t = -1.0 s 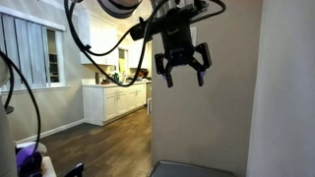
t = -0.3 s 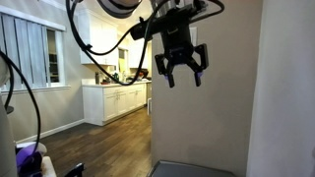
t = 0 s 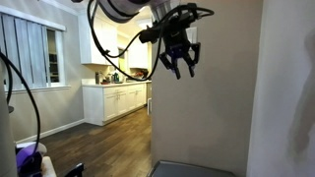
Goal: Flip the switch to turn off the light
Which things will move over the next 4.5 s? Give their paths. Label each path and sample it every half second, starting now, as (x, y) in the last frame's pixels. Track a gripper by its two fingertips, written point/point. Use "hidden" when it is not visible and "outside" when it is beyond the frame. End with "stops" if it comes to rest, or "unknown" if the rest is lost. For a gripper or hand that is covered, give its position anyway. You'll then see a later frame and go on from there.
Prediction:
black robot gripper: (179, 79)/(192, 77) (186, 70)/(188, 69) (186, 54)/(188, 54) (184, 48)/(186, 47) (186, 46)/(188, 45) (188, 45)/(190, 45) (190, 45)/(191, 44) (204, 55)/(205, 54) (214, 69)/(216, 68) (209, 73)/(212, 72)

